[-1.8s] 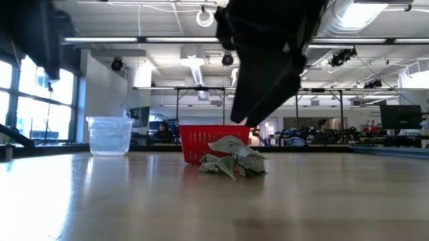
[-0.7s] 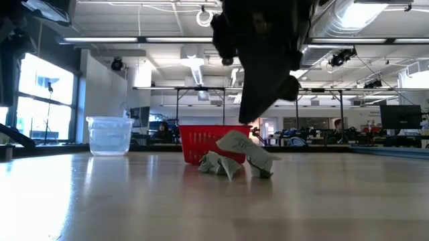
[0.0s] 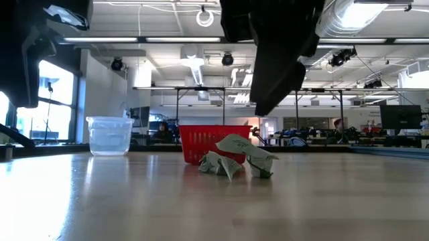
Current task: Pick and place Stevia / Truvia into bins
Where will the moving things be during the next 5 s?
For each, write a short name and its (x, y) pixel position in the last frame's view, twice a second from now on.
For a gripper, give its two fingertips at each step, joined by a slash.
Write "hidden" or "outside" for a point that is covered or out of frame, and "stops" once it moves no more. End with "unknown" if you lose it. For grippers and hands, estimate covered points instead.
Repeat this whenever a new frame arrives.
crumpled green sweetener packet: (237, 145) (237, 145) (226, 87) (221, 102) (220, 150) stops
crumpled green sweetener packet: (261, 163) (261, 163) (270, 163) (275, 163) stops
crumpled green sweetener packet: (211, 163) (211, 163) (211, 163) (211, 163) (211, 163) (186, 163) (148, 164) (140, 164) (136, 160) (117, 141) (209, 122)
robot's left gripper: (34, 107)/(24, 106) (32, 108)/(21, 106) (36, 107)/(26, 106) (93, 90)/(84, 80) (191, 130)/(209, 112) (216, 162)/(231, 163) (177, 146)/(178, 146) (120, 143)/(132, 144) (139, 164)/(163, 164) (129, 150)/(131, 150) (222, 83)/(227, 82)
robot's right gripper: (250, 99)/(255, 114) (231, 144)/(239, 153) (229, 129)/(230, 130) (209, 77)/(215, 83) (290, 59)/(303, 69) (316, 52)/(332, 62) (320, 56)/(335, 63) (323, 58)/(336, 63) (319, 57)/(333, 62) (323, 58)/(336, 62) (371, 37)/(371, 50)

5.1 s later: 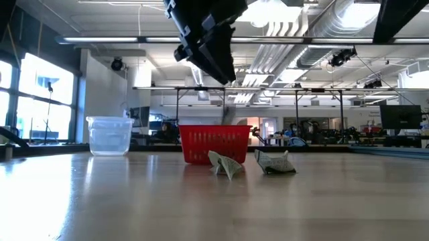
crumpled green sweetener packet: (275, 163) (275, 163) (275, 163) (251, 124) (220, 82) (227, 122) (229, 135) stops
crumpled green sweetener packet: (228, 118) (235, 136) stops
crumpled green sweetener packet: (225, 165) (225, 165) (225, 165) (225, 165) (225, 165) (225, 165) (225, 165) (228, 167) (190, 157) (202, 145) (213, 132)
robot's left gripper: (225, 85)/(234, 82) (128, 62)/(127, 58) outside outside (57, 114)/(44, 104) (210, 88)/(193, 75) (221, 123)/(251, 101) (197, 184)/(225, 185) (168, 167)/(170, 167) (207, 83)/(208, 83) (159, 33)/(161, 9)
robot's right gripper: (381, 25)/(373, 46) (323, 101)/(305, 105) (299, 175)/(277, 170) (283, 164)/(283, 164) (224, 89)/(228, 92) (316, 36)/(310, 49) (391, 51)/(401, 50) (406, 85)/(416, 71) (401, 83)/(408, 70) outside outside

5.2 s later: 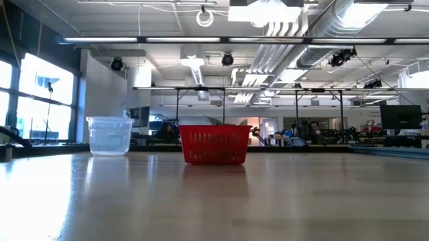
robot's left gripper: outside outside (112, 11)/outside (112, 77)/(93, 51) (117, 91)/(115, 75) stops
robot's right gripper: outside outside outside (399, 4)/(353, 48) (383, 22)/(344, 55) stops

